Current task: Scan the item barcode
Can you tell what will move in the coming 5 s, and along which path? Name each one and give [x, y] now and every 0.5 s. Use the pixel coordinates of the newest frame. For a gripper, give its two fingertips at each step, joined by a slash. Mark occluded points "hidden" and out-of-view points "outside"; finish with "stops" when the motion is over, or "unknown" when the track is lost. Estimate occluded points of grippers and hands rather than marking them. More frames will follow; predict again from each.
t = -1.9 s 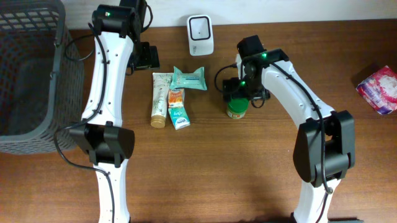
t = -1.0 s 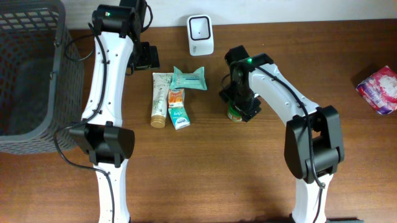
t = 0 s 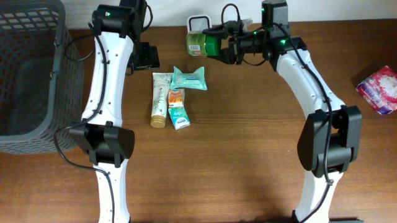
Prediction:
jar with green lid: [203, 44] [211, 43] [214, 30] [218, 16] [211, 15] hidden hidden hidden [353, 72] stops
mint green wipes packet: [189, 79] [189, 79] [189, 79] [189, 79] [189, 79] [189, 79] [189, 79] [189, 79] [189, 81] [193, 90] [196, 99]
orange tissue pack: [176, 98] [176, 98] [176, 98] [176, 98] [176, 98] [176, 98] [176, 98] [176, 98] [176, 99] [177, 104] [178, 108]
teal tissue pack: [179, 118] [179, 118] [179, 118] [179, 118] [179, 118] [179, 118] [179, 118] [179, 118] [179, 119] [180, 123] [180, 128]
robot's right gripper: [205, 36]/[208, 51] [214, 35]/[215, 51] [206, 36]/[208, 50] [220, 25]/[231, 32] [204, 22]/[218, 24] [218, 21]/[232, 24] [345, 60]/[358, 69] [345, 56]/[365, 73] [218, 59]/[241, 61] [185, 73]/[205, 71] [215, 107]/[231, 104]

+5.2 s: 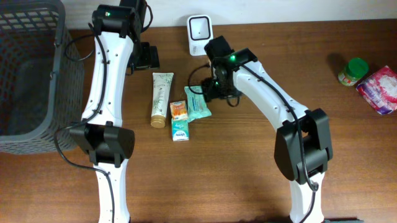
mint green wipes packet: [197, 103] [197, 103] [200, 103] [240, 96] [244, 107] [248, 107] [241, 103] [227, 104] [216, 113] stops
robot's right gripper: [207, 99]/[226, 95] [190, 102]/[203, 102] [193, 106]/[206, 105] [241, 97]/[245, 97] [241, 109]/[257, 105] [238, 110]/[251, 106] [238, 102]/[241, 101] [233, 99]/[238, 103] [228, 101]/[244, 105] [211, 121]/[226, 110] [210, 124]/[222, 113]

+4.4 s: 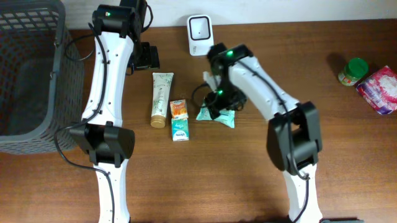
mint green wipes packet: [216, 113] [216, 113] [218, 111] [227, 102] [242, 111] [249, 109] [254, 108] [249, 106] [249, 106] [261, 105] [272, 113]
robot's right gripper: [213, 119]/[229, 111] [210, 123]/[222, 111] [213, 123]/[221, 117] [221, 104]/[226, 105] [244, 110]/[249, 117] [274, 100]/[288, 105] [256, 105]/[269, 116] [258, 108]/[258, 108] [245, 99]/[265, 111] [251, 108]/[252, 109] [279, 108]/[280, 108]

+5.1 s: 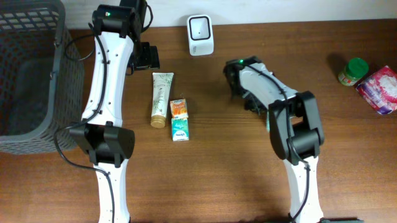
mint green wipes packet: [274, 115] [256, 116] [259, 112] [262, 108] [242, 112] [245, 110] [249, 111] [248, 110] [247, 110] [260, 107] [272, 106]
robot's right gripper: [272, 110]/[277, 109] [242, 106]/[262, 102] [249, 119]/[264, 114] [259, 108]/[261, 108] [218, 105]/[220, 106] [260, 103]/[272, 109] [256, 105]/[275, 117] [253, 104]/[253, 104] [238, 103]/[259, 112] [255, 111]/[255, 111] [263, 111]/[265, 111]

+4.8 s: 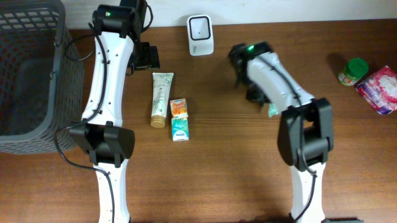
mint green wipes packet: [277, 103] [264, 110] [251, 116] [238, 116] [231, 116] [225, 116] [209, 117] [207, 116] [232, 115] [247, 114] [246, 115]
robot's right gripper: [276, 101]/[276, 101] [237, 119]/[252, 117] [247, 113]/[269, 110] [241, 118]/[243, 119] [247, 104]/[262, 107] [221, 113]/[231, 114] [223, 107]/[240, 111] [212, 118]/[215, 121] [228, 109]/[228, 109] [242, 116]/[261, 116] [240, 110]/[262, 111]

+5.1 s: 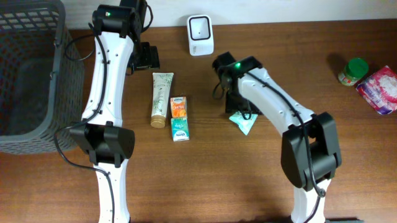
mint green wipes packet: [246, 115] [246, 115] [246, 115] [246, 115] [250, 115] [217, 89] [205, 64] [205, 55] [205, 75] [212, 98] [220, 111]
robot's left gripper: [118, 72]/[150, 68] [118, 71]/[150, 68] [158, 78]/[186, 75] [231, 106]/[253, 114] [251, 119]/[251, 119] [229, 93]/[229, 93] [204, 67]/[204, 67] [204, 57]/[204, 58] [202, 80]/[202, 80] [212, 97]/[215, 99] [215, 100]/[215, 100]
robot's right gripper: [238, 111]/[260, 112] [294, 96]/[322, 109] [330, 103]/[353, 123] stops

